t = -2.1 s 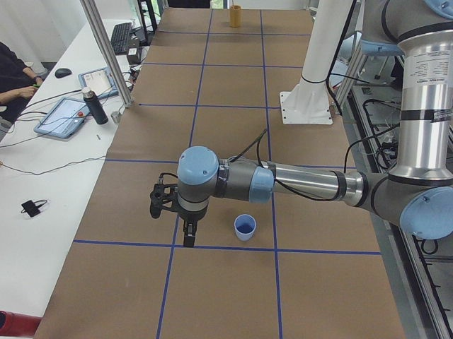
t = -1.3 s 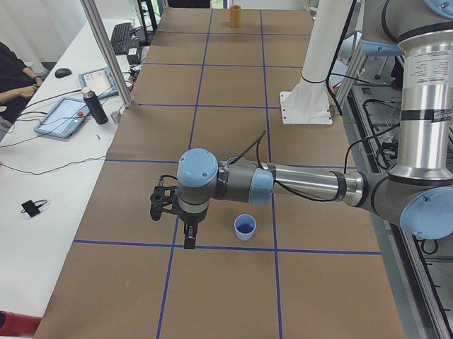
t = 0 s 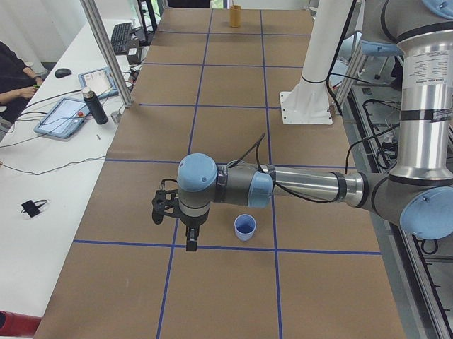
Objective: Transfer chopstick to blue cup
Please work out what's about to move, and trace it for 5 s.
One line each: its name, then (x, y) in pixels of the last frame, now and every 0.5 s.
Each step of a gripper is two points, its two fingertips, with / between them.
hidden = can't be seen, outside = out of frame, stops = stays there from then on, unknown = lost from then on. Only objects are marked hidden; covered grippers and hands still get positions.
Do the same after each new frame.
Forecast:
blue cup: (245, 227) (245, 227) (245, 227) (245, 227) (245, 227) (245, 227) (245, 227) (245, 227) (245, 227) (245, 227) (243, 218)
robot's left gripper: (191, 246)/(193, 219) (192, 247)/(194, 220) (193, 248)/(195, 221) (195, 246)/(198, 219) (199, 247)/(201, 221) (221, 250)/(220, 223) (240, 242)/(238, 218) (244, 243)/(242, 220) (244, 245)/(242, 222) (245, 239)/(244, 230) (242, 225)/(242, 224)

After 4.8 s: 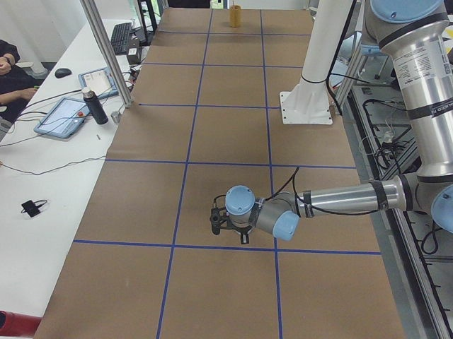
blue cup: (244, 225) (231, 201) (205, 169) (196, 124) (199, 111) (204, 101) (206, 98) stops
robot's left gripper: (244, 233)/(244, 232) (235, 211)/(235, 210) (203, 172)/(203, 171) (197, 127)/(197, 127) (205, 100)/(205, 99) (207, 98)/(207, 98) (210, 100)/(210, 100) (210, 100)/(209, 98) (208, 97)/(204, 88) (205, 96)/(200, 83) (205, 95)/(200, 82)
robot's right gripper: (219, 3)/outside (219, 3)/outside (221, 4)/outside (220, 4)/outside (220, 4)/outside (220, 4)/outside (219, 4)/outside (219, 4)/outside (218, 3)/outside (222, 2)/outside outside

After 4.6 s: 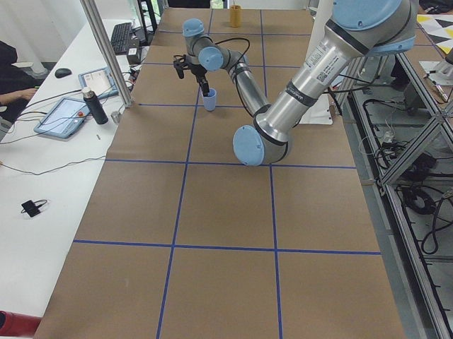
robot's left gripper: (206, 97)/(200, 84) (204, 95)/(198, 82) (197, 95)/(191, 81) (193, 97)/(188, 82) (193, 97)/(187, 83) (192, 98)/(187, 83) (191, 97)/(186, 82) (192, 96)/(186, 81) stops
robot's right gripper: (223, 2)/outside outside outside outside outside outside (223, 2)/(235, 2) (223, 4)/(235, 4) (225, 6)/(232, 6) stops

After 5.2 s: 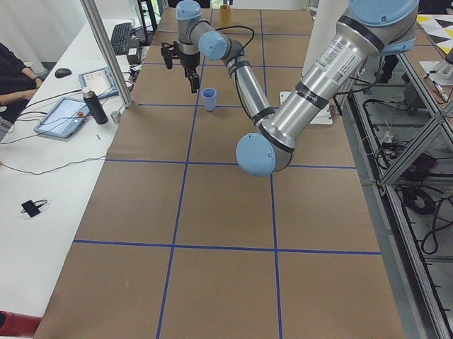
pink chopstick: hidden hidden hidden hidden hidden hidden hidden hidden (204, 26) (215, 49) (218, 63)
robot's left gripper: (194, 93)/(188, 78) (194, 93)/(188, 78) (194, 92)/(189, 77) (194, 93)/(188, 78) (195, 94)/(189, 79) (197, 95)/(191, 81) (197, 98)/(191, 83) (194, 107)/(188, 92) (186, 124)/(182, 109) (182, 132)/(179, 116) (181, 137)/(178, 122)
robot's right gripper: (229, 6)/(231, 6) (229, 4)/(230, 4) outside outside outside outside outside outside (209, 13)/(211, 13) (223, 40)/(224, 40) (227, 54)/(228, 54)

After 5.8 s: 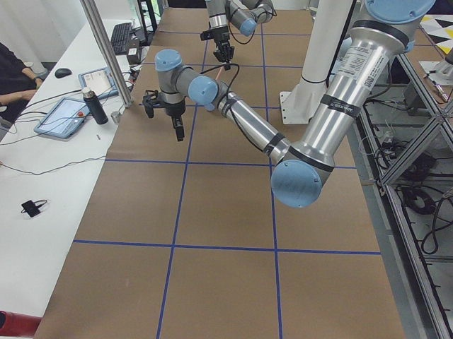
pink chopstick: (217, 78) (213, 80) (210, 81) (206, 82) (211, 88) (214, 93) stops
robot's left gripper: (180, 140)/(177, 124) (180, 141)/(176, 125) (179, 142)/(175, 126) (179, 141)/(175, 125) (176, 143)/(173, 126) (171, 165)/(173, 147) (176, 216)/(181, 193) (185, 247)/(188, 221) (188, 253)/(192, 227) stops
robot's right gripper: (225, 69)/(226, 68) (223, 75)/(224, 75) (219, 79)/(223, 78) (203, 70)/(213, 68) (188, 46)/(194, 44) (190, 26)/(191, 21) (202, 12)/(200, 6) (211, 2)/outside (216, 0)/outside (218, 2)/outside (218, 4)/outside

